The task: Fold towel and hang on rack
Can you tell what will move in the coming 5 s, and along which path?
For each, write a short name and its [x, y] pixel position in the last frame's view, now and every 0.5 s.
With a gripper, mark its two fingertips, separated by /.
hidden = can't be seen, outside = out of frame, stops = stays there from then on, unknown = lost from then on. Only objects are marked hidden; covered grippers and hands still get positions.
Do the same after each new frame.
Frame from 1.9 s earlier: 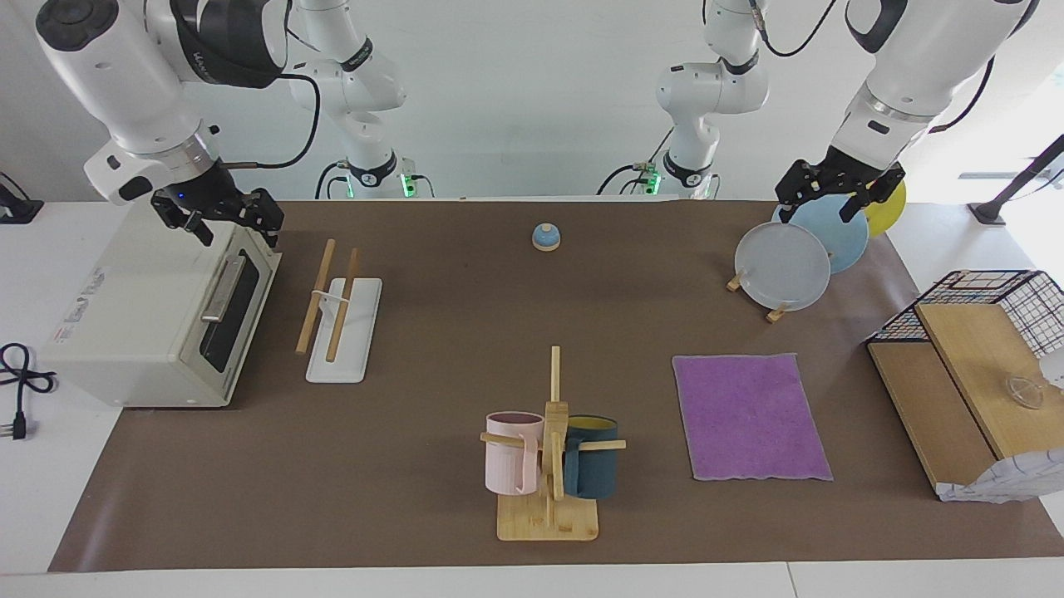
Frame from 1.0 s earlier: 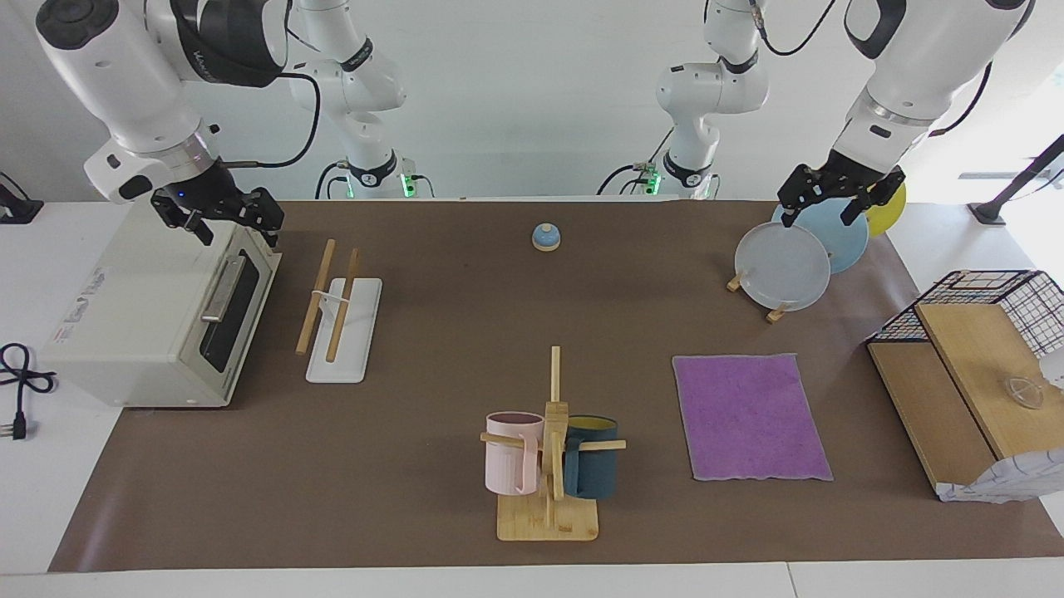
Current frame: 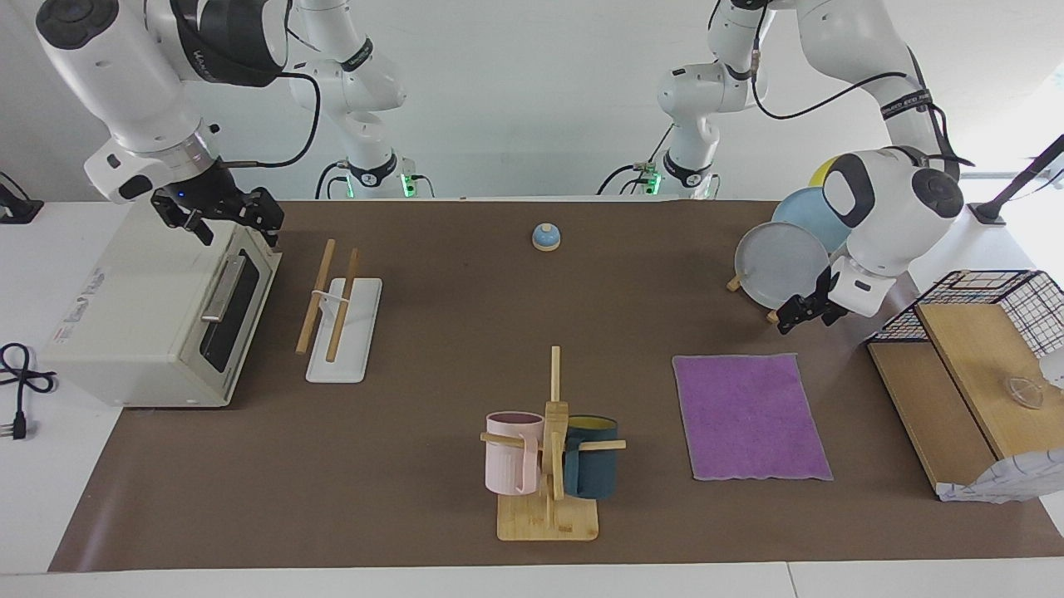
purple and grey towel: [752, 417] [752, 417] [752, 417] [752, 417] [752, 417] [752, 417] [751, 417] [750, 418] [748, 418] [735, 416] [705, 412]
robot's left gripper: [785, 333]/[826, 324] [774, 349]/[812, 340] [766, 372]/[803, 362] [767, 374]/[801, 365] [777, 374]/[805, 366] [786, 372]/[792, 371] [788, 372]/[788, 372] [787, 377]/[787, 377] [781, 374]/[782, 374] [750, 360]/[750, 360] [667, 354]/[668, 355]

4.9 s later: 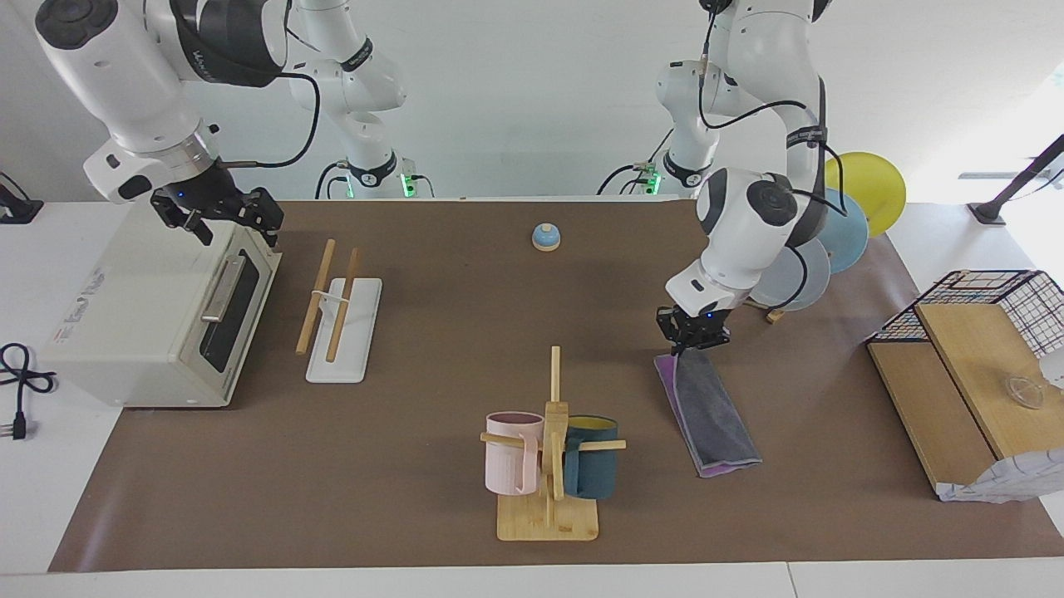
robot's left gripper: [676, 355]/[677, 355] [661, 349]/[677, 353] [679, 350]/[724, 355] [707, 364]/[747, 365] [703, 379]/[738, 379] [701, 383]/[735, 383] [701, 387]/[726, 387] [699, 388]/[717, 388] [702, 388]/[705, 388] stops
robot's right gripper: [211, 241]/[271, 242] [211, 241]/[271, 242] [211, 241]/[271, 242] [211, 241]/[271, 242] [211, 241]/[271, 242] [211, 241]/[271, 242] [211, 241]/[271, 242] [211, 241]/[271, 242] [211, 241]/[271, 242] [232, 243]/[293, 240] [273, 240]/[326, 236]

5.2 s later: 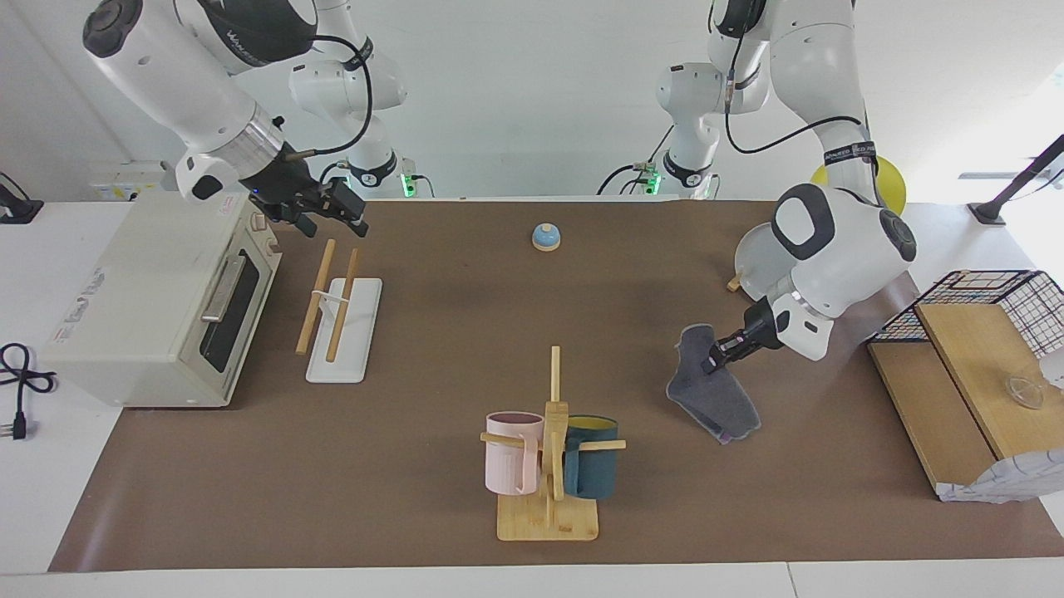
purple and grey towel: [710, 387] [701, 353] [676, 328] [658, 292] [638, 279] [617, 269] [606, 265] [607, 267] [611, 271] [588, 297] [513, 299]
robot's left gripper: [708, 371]/[710, 370] [706, 350]/[707, 348] [691, 323]/[692, 320] [683, 290]/[682, 287] [663, 272]/[661, 269] [640, 262]/[638, 258] [627, 254]/[625, 251] [627, 254]/[625, 251] [627, 254]/[625, 251] [639, 266]/[615, 230] [662, 278]/[637, 234]
robot's right gripper: [316, 233]/[364, 232] [419, 234]/[453, 244] [485, 236]/[492, 263] [537, 224]/[533, 254] [571, 225]/[570, 253] [586, 235]/[585, 263] [604, 245]/[605, 271] [610, 260]/[609, 272] [611, 267]/[611, 267] [606, 266]/[606, 267] [497, 289]/[498, 289]

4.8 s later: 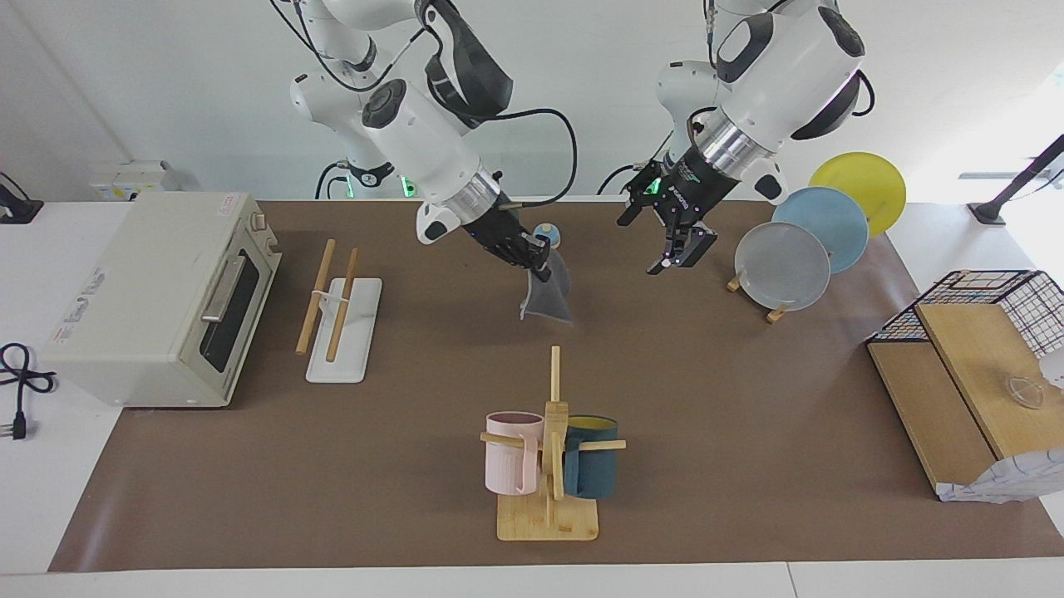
purple and grey towel: [547, 291] [455, 314] [377, 325] [333, 321] stops
robot's left gripper: [651, 273]/[623, 228] [689, 281]/[672, 241] [731, 282]/[732, 251] [758, 279]/[782, 258] [768, 259]/[813, 249] [772, 228]/[824, 224] [769, 234]/[821, 231] [775, 239]/[827, 236] [780, 238]/[832, 235] [784, 235]/[838, 232] [785, 233]/[839, 230]
robot's right gripper: [547, 277]/[548, 277] [430, 305]/[431, 305] [335, 305]/[337, 305] [291, 300]/[293, 300] [274, 297]/[276, 297] [271, 297]/[272, 297] [244, 289]/[288, 295] [231, 253]/[290, 258] [230, 227]/[291, 229] [241, 223]/[302, 223] [222, 227]/[283, 229]

